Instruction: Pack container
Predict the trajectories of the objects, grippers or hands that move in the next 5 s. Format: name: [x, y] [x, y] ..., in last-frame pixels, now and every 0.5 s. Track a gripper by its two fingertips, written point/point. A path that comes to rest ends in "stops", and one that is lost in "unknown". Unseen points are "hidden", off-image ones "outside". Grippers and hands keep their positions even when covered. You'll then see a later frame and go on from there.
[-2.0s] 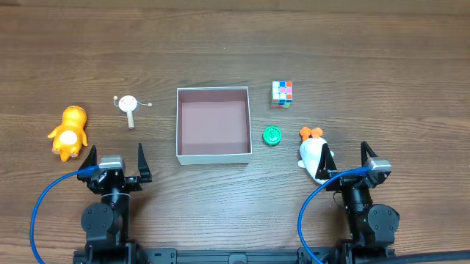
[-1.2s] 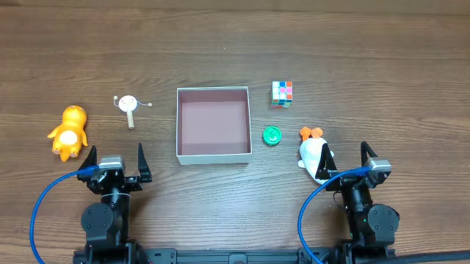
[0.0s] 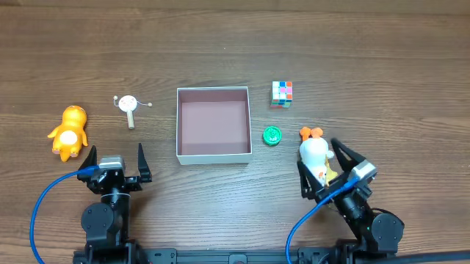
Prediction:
robot's right gripper: [300, 161]/[332, 141] [320, 142]/[356, 134] [317, 139]/[350, 148] [307, 143]/[338, 153] [296, 134]/[326, 140] [308, 124]/[342, 133] [281, 124]/[315, 131] [288, 109]/[326, 117] [288, 101]/[325, 105] [286, 86]/[323, 92] [279, 92]/[314, 94]

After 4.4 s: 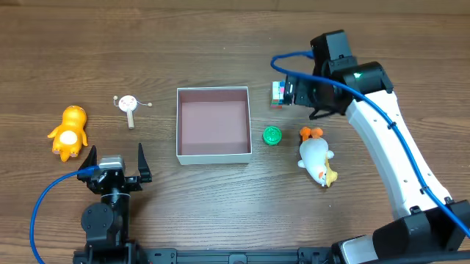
multicolored puzzle cube: [282, 95] [282, 95] [282, 95] [282, 95] [282, 95] [281, 95] [281, 95] [284, 83] [285, 71] [256, 85] hidden
robot's right gripper: [287, 93]/[325, 99] [281, 95]/[316, 98] [281, 84]/[316, 84] [271, 92]/[303, 95] [273, 88]/[305, 89] [266, 94]/[298, 93] [269, 93]/[298, 93] [274, 93]/[292, 93] [280, 63]/[301, 63] [220, 98]/[243, 96] [214, 95]/[235, 95]

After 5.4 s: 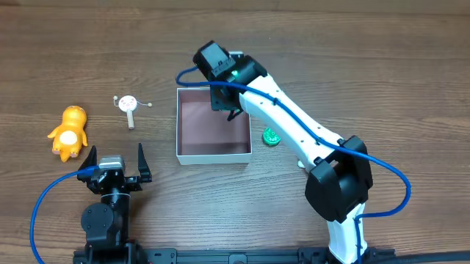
robot's right gripper: [223, 99]/[243, 97] [221, 102]/[242, 100] [219, 103]/[244, 100] [213, 103]/[213, 103] [217, 110]/[217, 110] [219, 108]/[219, 108] [223, 103]/[223, 103] [225, 100]/[225, 100] [227, 84]/[227, 84] [263, 103]/[274, 101] [313, 140]/[352, 146]

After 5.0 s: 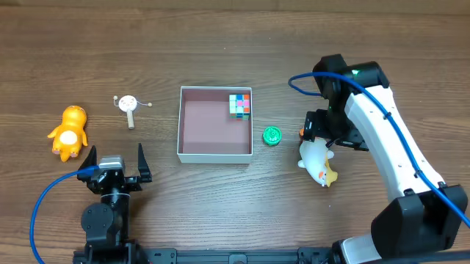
white plush duck: [316, 156] [316, 156] [317, 144] [297, 128] [235, 115] [217, 123] [216, 130] [214, 134] [215, 137] stops
robot's right gripper: [314, 141]/[354, 147] [298, 158]/[332, 163] [299, 157]/[322, 160] [298, 109]/[314, 113] [221, 121]/[235, 112] [213, 132]/[224, 118] [212, 138]/[222, 122] [211, 145]/[223, 125] [207, 138]/[218, 122] [212, 116]/[212, 116] [214, 122]/[216, 121]

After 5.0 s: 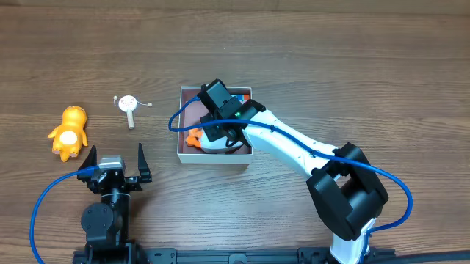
robot's right gripper: [214, 123]/[216, 122] [206, 134]/[207, 134] [196, 94]/[198, 92] [285, 96]/[292, 95] [312, 106]/[321, 109] [289, 129]/[302, 140] [278, 119]/[303, 141] [278, 122]/[300, 146] [267, 126]/[292, 147] [267, 130]/[293, 151] [270, 133]/[297, 153]

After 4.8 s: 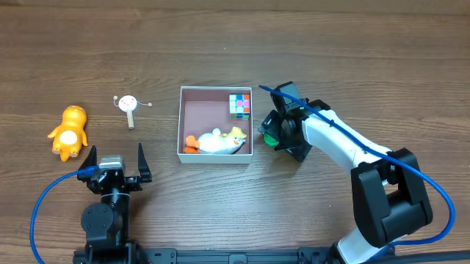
green round toy: [273, 137] [275, 139] [275, 139] [281, 143] [281, 144] [282, 144] hidden hidden [285, 143] hidden hidden
robot's right gripper: [268, 132]/[295, 152] [267, 126]/[293, 145] [268, 133]/[296, 151] [272, 139]/[301, 155] [272, 142]/[304, 151] [269, 142]/[302, 145] [270, 146]/[303, 145] [273, 147]/[298, 144] [276, 144]/[293, 143] [274, 114]/[291, 113] [224, 119]/[242, 114]

